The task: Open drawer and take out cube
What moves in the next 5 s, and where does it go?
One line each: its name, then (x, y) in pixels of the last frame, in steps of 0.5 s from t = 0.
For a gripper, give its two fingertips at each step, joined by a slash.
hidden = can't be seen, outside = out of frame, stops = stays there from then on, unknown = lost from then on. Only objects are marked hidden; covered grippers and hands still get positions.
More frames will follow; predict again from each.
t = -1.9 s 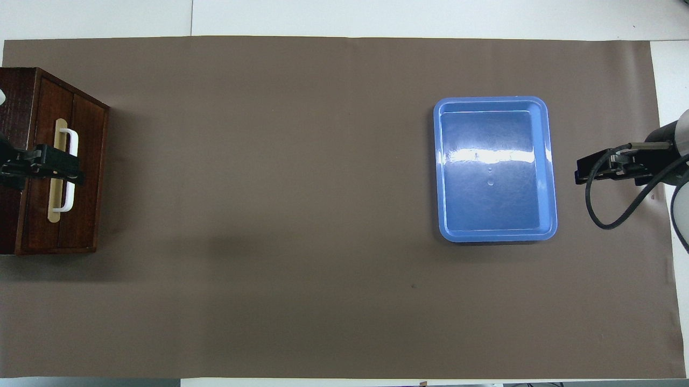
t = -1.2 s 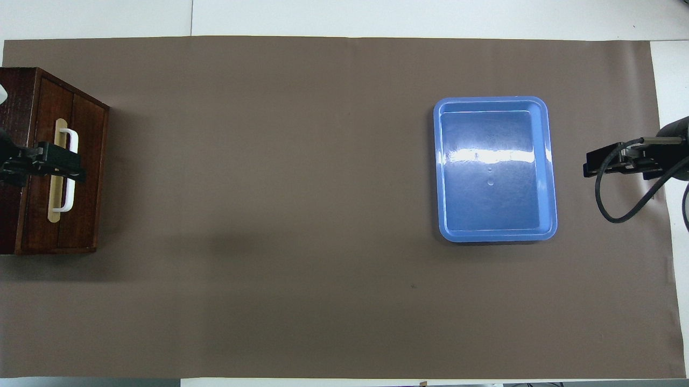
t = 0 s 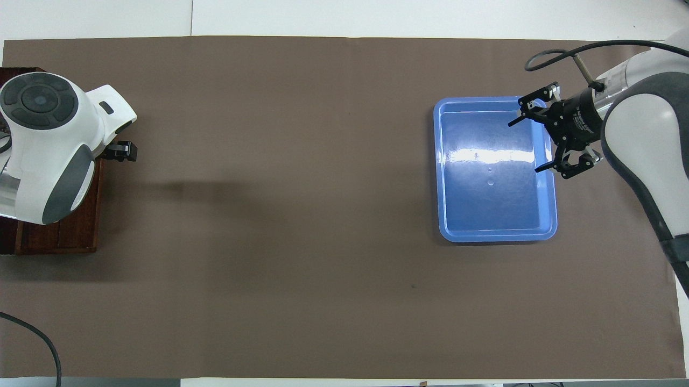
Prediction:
wooden drawer with white handle: (50, 166) (50, 166) (51, 166) (57, 166) (71, 166) (82, 166) stops
yellow cube: hidden hidden hidden hidden (58, 157) hidden hidden (83, 158) stops
robot's left gripper: (118, 156)/(65, 150) (114, 160)/(63, 154) (117, 162)/(67, 158) (137, 159)/(88, 155) (173, 158)/(126, 155) (198, 162)/(153, 161) (218, 168)/(173, 168) (182, 125)/(134, 145) (77, 101)/(55, 147) (64, 120)/(62, 164) (71, 137)/(70, 180)
robot's right gripper: (538, 166)/(513, 125) (510, 176)/(496, 132) (502, 183)/(491, 139) (492, 185)/(484, 142) (487, 186)/(481, 143) (487, 188)/(481, 145) (467, 185)/(462, 141) (437, 180)/(433, 135) (417, 175)/(413, 130) (411, 173)/(406, 128) (384, 157)/(377, 114)

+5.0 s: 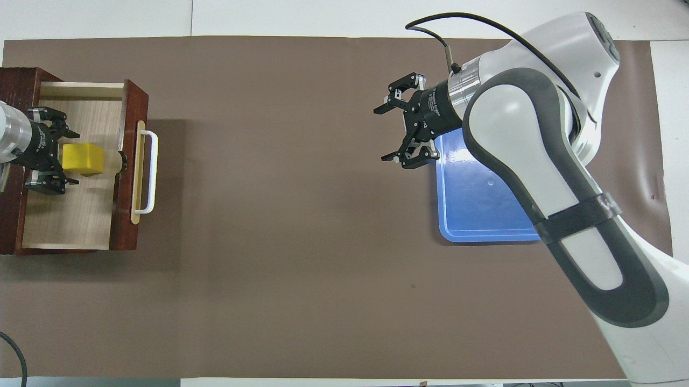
yellow cube: (83, 158) (83, 158) (74, 151) (133, 143) (206, 144) (272, 148) (307, 145) (318, 145) (322, 151) (322, 154) (326, 159)
robot's left gripper: (71, 137)/(71, 180) (73, 145)/(74, 172) (65, 139)/(65, 165) (100, 126)/(100, 155) (190, 136)/(196, 163) (275, 147)/(282, 174) (297, 137)/(305, 165) (304, 136)/(312, 164) (308, 144)/(315, 170) (308, 145)/(315, 170) (310, 150)/(318, 175)
robot's right gripper: (384, 156)/(376, 113) (382, 158)/(374, 115) (385, 156)/(378, 113) (389, 153)/(382, 111) (384, 157)/(377, 115) (373, 166)/(364, 125) (370, 170)/(360, 128) (359, 174)/(349, 133) (355, 176)/(344, 135) (346, 181)/(335, 140) (345, 183)/(334, 141)

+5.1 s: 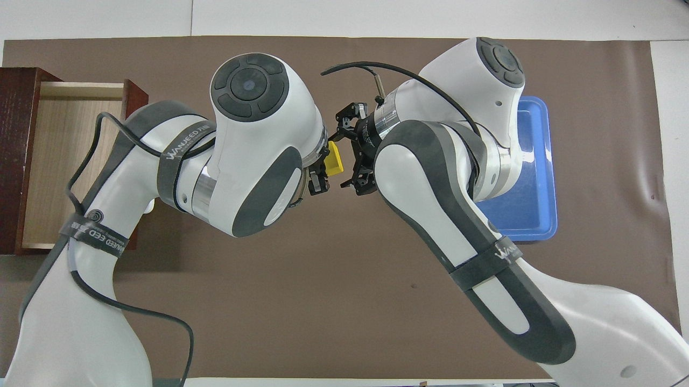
wooden drawer with white handle: (86, 166) (86, 166) (86, 166) (86, 166) (86, 166) (86, 166) (86, 166) (86, 166) (83, 166) (70, 166) (57, 166)
yellow cube: (327, 160) (327, 161) (330, 162) (330, 161) (329, 159) (335, 152) (383, 137) (464, 125) (499, 146) (499, 157) (498, 168)
robot's left gripper: (313, 151)/(320, 176) (313, 152)/(320, 177) (315, 153)/(322, 179) (316, 153)/(323, 179) (315, 152)/(322, 178) (300, 139)/(312, 184) (226, 128)/(237, 170) (164, 128)/(169, 169) (139, 137)/(140, 178) (122, 137)/(121, 178) (73, 137)/(69, 180)
robot's right gripper: (344, 183)/(333, 141) (343, 180)/(332, 139) (339, 179)/(329, 140) (335, 174)/(328, 148) (334, 173)/(327, 147) (335, 167)/(329, 141) (389, 146)/(386, 120) (471, 138)/(469, 113) (503, 163)/(501, 140) (500, 177)/(499, 155) (498, 183)/(498, 161)

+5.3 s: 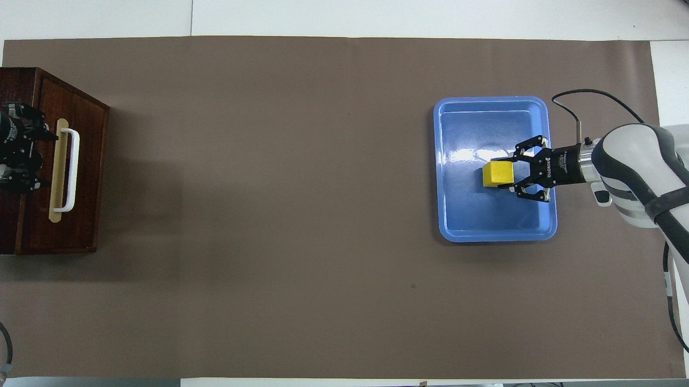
robot's left gripper: (49, 139)/(43, 182) (39, 139)/(30, 183) (49, 141)/(39, 184) (75, 129)/(60, 175) (77, 142)/(39, 185) (63, 179)/(4, 202) (75, 188)/(15, 199) (63, 189)/(2, 197) (62, 179)/(1, 187) (65, 178)/(4, 185) (70, 179)/(10, 185)
robot's right gripper: (498, 185)/(497, 163) (497, 186)/(496, 165) (493, 188)/(492, 165) (501, 188)/(499, 151) (559, 194)/(543, 149) (629, 203)/(586, 169) (661, 193)/(606, 183) (664, 183)/(606, 181) (660, 187)/(603, 188) stops

